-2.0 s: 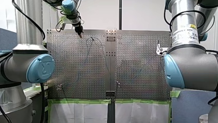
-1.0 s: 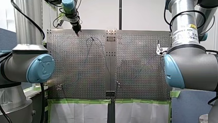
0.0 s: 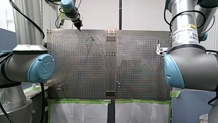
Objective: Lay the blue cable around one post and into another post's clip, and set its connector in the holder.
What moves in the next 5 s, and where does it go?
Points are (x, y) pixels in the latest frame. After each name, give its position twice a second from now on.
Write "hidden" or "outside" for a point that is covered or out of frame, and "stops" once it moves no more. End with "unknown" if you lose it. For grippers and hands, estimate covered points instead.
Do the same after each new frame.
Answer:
robot's left gripper: (80, 27) (81, 27) (81, 27) (81, 27) (88, 32) (93, 48) (92, 62) (90, 68) (88, 73) (85, 78) (84, 80)

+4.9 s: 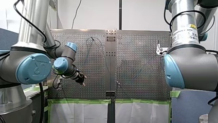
robot's left gripper: (83, 81) (84, 77) (84, 73) (85, 70) stops

